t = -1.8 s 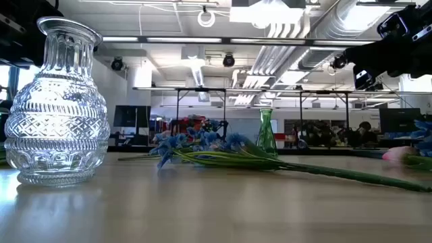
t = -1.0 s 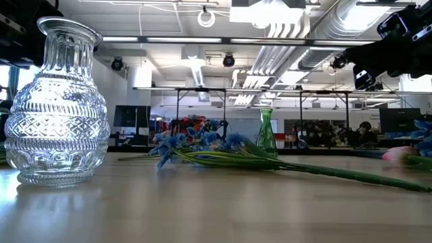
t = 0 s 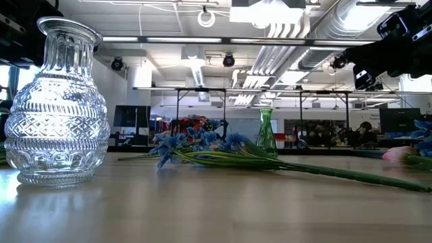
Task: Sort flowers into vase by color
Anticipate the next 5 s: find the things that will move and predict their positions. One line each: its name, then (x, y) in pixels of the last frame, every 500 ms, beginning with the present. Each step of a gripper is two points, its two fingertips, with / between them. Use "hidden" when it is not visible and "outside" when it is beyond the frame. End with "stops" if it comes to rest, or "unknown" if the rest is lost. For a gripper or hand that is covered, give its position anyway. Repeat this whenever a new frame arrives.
blue flower bunch with thick stem: (248, 157) (248, 157) (248, 157) (248, 157) (248, 157) (248, 157) (248, 157) (248, 157) (248, 157) (221, 156) (193, 155)
pink tulip: (409, 158) (409, 158) (409, 158) (409, 158) (409, 158) (409, 158) (409, 158) (409, 158) (393, 156) (323, 96) (262, 36)
robot's left gripper: (94, 48)/(94, 47) (94, 48)/(94, 47) (94, 47)/(94, 47) (95, 35)/(95, 35) (95, 26)/(95, 26) (95, 27)/(95, 26) stops
robot's right gripper: (345, 55)/(345, 56) (345, 56)/(345, 56) (344, 52)/(344, 52) (329, 45)/(329, 45) (319, 91)/(320, 92) outside outside outside outside (284, 79)/(284, 79) (265, 32)/(265, 32)

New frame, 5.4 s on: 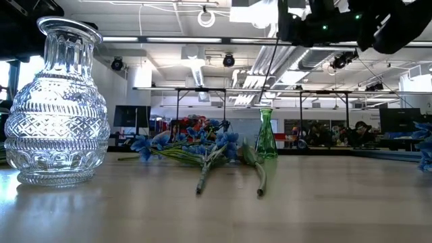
blue flower bunch with thick stem: (193, 155) (193, 155) (193, 155) (193, 155) (193, 155) (191, 154) (187, 154) (182, 154) stops
pink tulip: (279, 32) (279, 47) (264, 54) (271, 88) (278, 87) (282, 86) stops
pink tulip: (252, 163) (252, 163) (252, 163) (252, 163) (252, 163) (259, 161) (276, 158) (294, 155) (284, 99) (268, 30) (268, 40)
robot's left gripper: (95, 30)/(95, 30) (100, 34)/(99, 33) (100, 34)/(99, 33) (100, 34)/(99, 33) (103, 36)/(103, 36) (104, 28)/(104, 28) (106, 35)/(106, 35) (108, 43)/(108, 43) (109, 47)/(108, 47) stops
robot's right gripper: (278, 35)/(278, 35) (280, 48)/(280, 48) (266, 65)/(267, 65) (269, 65)/(277, 65) (278, 52)/(283, 58) (285, 42)/(288, 58) (244, 152)/(262, 158) (274, 165)/(275, 164) (261, 40)/(261, 40) (265, 23)/(265, 23) (265, 38)/(265, 38)

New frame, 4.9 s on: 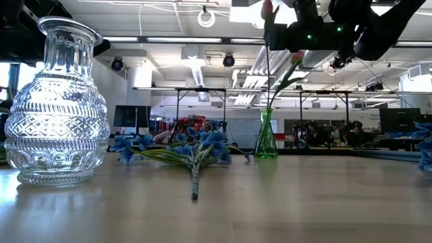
pink tulip: (269, 38) (267, 51) (275, 63) (281, 64) (279, 76) stops
blue flower bunch: (3, 157) (3, 157) (3, 157) (3, 157) (3, 157) (3, 157) (3, 157) (3, 157) (3, 157) (3, 157) (43, 119)
robot's left gripper: (109, 46)/(109, 46) (109, 46)/(109, 46) (109, 46)/(109, 46) (111, 38)/(111, 37) (111, 34)/(111, 34) (116, 22)/(116, 22) (84, 76)/(84, 76) outside outside outside outside
robot's right gripper: (265, 38)/(265, 38) (261, 51)/(264, 52) (270, 38)/(279, 41) (269, 49)/(278, 53) (258, 36)/(268, 40) outside/(253, 4) (299, 27)/(293, 39) (300, 43)/(297, 52) stops

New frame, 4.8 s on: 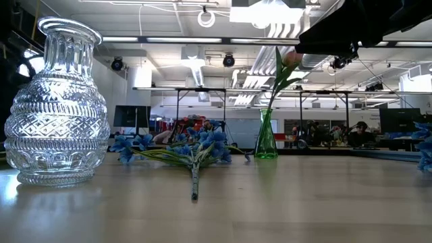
blue flower bunch: (3, 157) (101, 62) hidden (79, 5) (75, 17) (72, 29) (71, 44) (70, 55) stops
blue flower bunch: (188, 141) (188, 141) (188, 141) (188, 141) (188, 141) (188, 141) (188, 141) (188, 141) (188, 141) (188, 141) (184, 109)
robot's left gripper: outside (69, 71)/(69, 71) outside outside outside outside (49, 16)/outside (100, 84)/(104, 80) (148, 121)/(159, 118) (157, 154)/(166, 156) (160, 154)/(160, 154)
robot's right gripper: (299, 41)/(296, 50) (298, 38)/(295, 47) (297, 35)/(295, 45) (297, 35)/(295, 45) (297, 35)/(295, 45) (297, 34)/(295, 45) (297, 32)/(294, 43) (296, 30)/(294, 42) (291, 55)/(291, 65) (287, 63)/(288, 73) (286, 59)/(287, 70)

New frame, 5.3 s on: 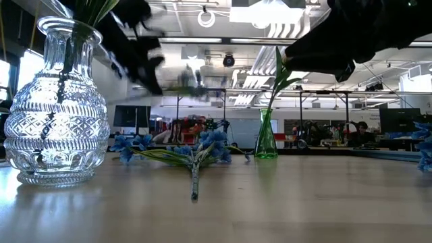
robot's left gripper: (162, 96)/(162, 96) outside outside outside outside outside outside outside outside outside outside
robot's right gripper: (285, 55)/(286, 67) (282, 43)/(282, 55) outside outside outside outside outside outside outside outside outside

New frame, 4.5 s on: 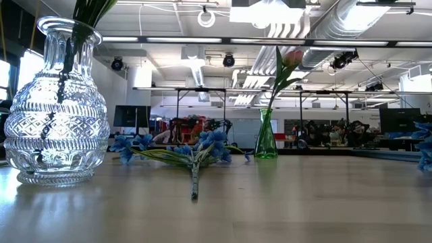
blue flower bunch: hidden hidden hidden hidden (57, 19) (64, 44) (66, 49) (66, 51) stops
pink tulip: (172, 154) (172, 154) (172, 154) (172, 154) (172, 154) (172, 154) (172, 154) (172, 154) (172, 154) (172, 154) (182, 134)
robot's left gripper: outside outside outside outside outside outside (63, 63)/(60, 55) (88, 114)/(92, 115) (146, 125)/(152, 124) (155, 160)/(160, 161) (156, 159)/(156, 159)
robot's right gripper: outside outside outside (262, 26)/(267, 29) (262, 22)/(266, 26) (260, 20)/(264, 24) (286, 49)/(282, 55) (339, 141)/(334, 141) (312, 121)/(309, 122) (308, 119)/(306, 120) (290, 106)/(289, 107)

